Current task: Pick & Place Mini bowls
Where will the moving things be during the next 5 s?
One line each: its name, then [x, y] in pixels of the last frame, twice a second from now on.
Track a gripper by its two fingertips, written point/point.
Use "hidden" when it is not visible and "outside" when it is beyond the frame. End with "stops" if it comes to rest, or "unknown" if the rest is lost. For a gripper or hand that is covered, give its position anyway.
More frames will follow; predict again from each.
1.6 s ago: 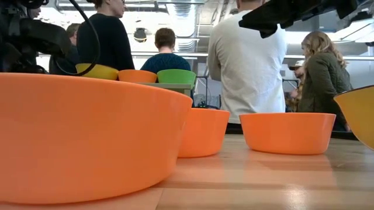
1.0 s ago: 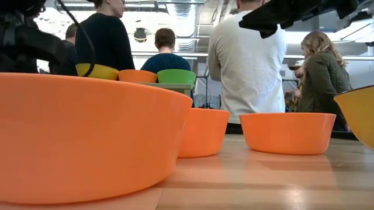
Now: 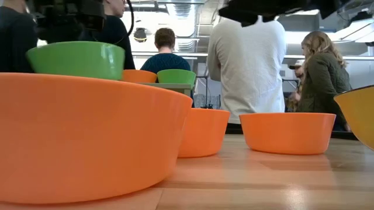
green bowl: [77, 64] [97, 63] [114, 63] [117, 64] [127, 68] [146, 81] [159, 72] [172, 62] [181, 54] [179, 62] [178, 65]
robot's left gripper: [87, 68]/[87, 68] [105, 69]/[105, 69] [106, 69]/[106, 68] [108, 68]/[108, 68] [114, 67]/[117, 64] [115, 68]/[121, 60] [117, 66]/[122, 59] [118, 66]/[124, 58] [120, 64]/[126, 56] [127, 59]/[131, 51] [127, 59]/[130, 51]
robot's right gripper: [227, 4]/[218, 11] [175, 21]/[165, 23] [133, 49]/[121, 45] [135, 62]/[128, 60] [135, 68]/[134, 68] [163, 80]/[162, 80] [195, 41]/[195, 41] [190, 23]/[190, 24] [181, 55]/[181, 55] [177, 61]/[177, 61] [177, 66]/[177, 66]

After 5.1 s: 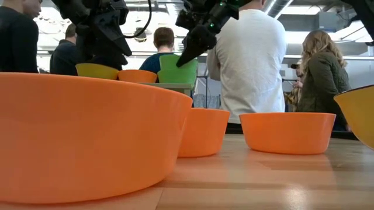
green bowl: [178, 65] [178, 71] [178, 76] stops
orange bowl: [82, 137] [82, 137] [82, 137] [82, 137] [82, 137] [82, 137] [82, 137] [82, 137] [82, 137] [82, 137] [71, 89]
robot's left gripper: [127, 59]/[130, 51] [127, 59]/[130, 51] [127, 59]/[130, 51] [124, 52]/[126, 43] [125, 34]/[126, 25] [125, 14]/[124, 1] [113, 4]/outside [113, 10]/outside [108, 77]/[101, 59] [101, 100]/[93, 86] [100, 111]/[94, 103]
robot's right gripper: [178, 66]/[177, 66] [176, 62]/[175, 62] [169, 40]/[168, 41] [184, 5]/[182, 7] outside outside/[271, 3] [288, 34]/[275, 44] [275, 27]/[265, 37] [277, 6]/[265, 17] stops

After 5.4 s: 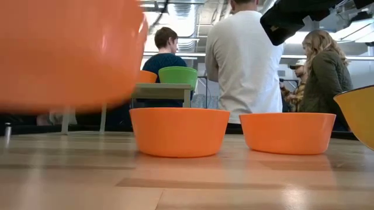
orange bowl: [63, 51] [104, 21] [133, 14] [139, 47] [136, 67] [137, 74] stops
robot's left gripper: [99, 58]/[99, 58] outside [127, 11]/[127, 11] [125, 46]/[126, 46] [121, 63]/[121, 63] [124, 72]/[124, 71] [124, 71]/[127, 70] [131, 29]/[133, 26] [143, 4]/outside [146, 28]/[144, 21] [149, 39]/[146, 33]
robot's right gripper: [277, 7]/[266, 18] [277, 7]/[266, 18] [277, 7]/[266, 18] [277, 7]/[266, 18] [277, 7]/[266, 18] [277, 8]/[265, 18] [277, 8]/[265, 18] [276, 8]/[265, 18] [274, 3]/[263, 14] [277, 11]/[266, 21] [286, 77]/[283, 79]

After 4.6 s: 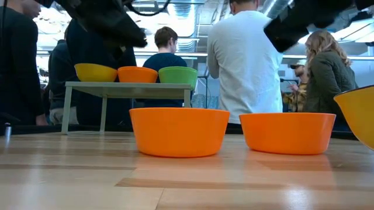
yellow bowl: hidden hidden hidden hidden hidden [263, 98] [215, 76] [178, 69] [167, 67] [157, 68] [151, 72]
robot's left gripper: [147, 38]/[144, 31] [149, 38]/[147, 31] [150, 36]/[148, 29] [150, 36]/[148, 29] [150, 36]/[148, 29] [153, 32]/[150, 26] [169, 22]/[163, 14] [157, 31]/[146, 22] [157, 60]/[147, 56] [151, 60]/[151, 60] [152, 61]/[151, 60]
robot's right gripper: [281, 26]/[270, 35] [292, 86]/[290, 87] [290, 102]/[290, 102] [292, 123]/[292, 121] [294, 127]/[294, 127] [273, 92]/[272, 92] [229, 74]/[228, 74] [194, 59]/[193, 60] [186, 53]/[184, 54] [178, 52]/[171, 54] [199, 43]/[189, 40]

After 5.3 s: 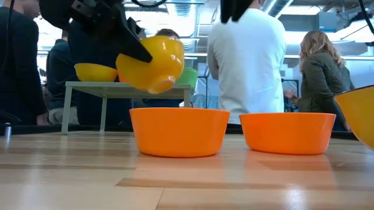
yellow bowl: [150, 64] [137, 22] [101, 35] [94, 55] [98, 61] [98, 64] [98, 67] stops
robot's left gripper: [153, 53]/[152, 52] [142, 13]/[142, 13] [109, 30]/[109, 30] [102, 52]/[102, 52] [105, 61]/[105, 61] [103, 64]/[103, 64] [104, 66]/[104, 66] [105, 66]/[105, 66] [109, 60]/[110, 61] [111, 59]/[112, 59] [124, 33]/[125, 33]
robot's right gripper: [235, 23]/[225, 25] outside [268, 46]/[263, 49] [261, 55]/[257, 57] [257, 58]/[255, 60] [257, 59]/[255, 60] [257, 58]/[255, 60] [257, 58]/[255, 60] [257, 58]/[255, 60] [257, 58]/[254, 59] [254, 54]/[252, 56]

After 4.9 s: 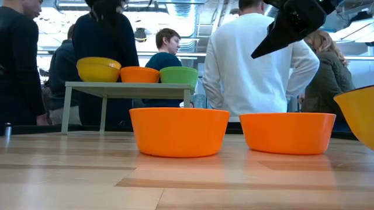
orange bowl: [179, 132] [179, 132] [179, 132] [179, 132] [181, 132] [176, 118] [159, 60] [150, 16] [144, 43] [141, 60] [140, 64]
robot's left gripper: [121, 39]/[122, 39] [132, 17]/[131, 14] [143, 37]/[139, 35] [137, 74]/[122, 70] [150, 105]/[138, 104] [148, 119]/[139, 119] [164, 30]/[164, 30] outside [150, 37]/[150, 37] [147, 55]/[147, 55] [147, 57]/[147, 57]

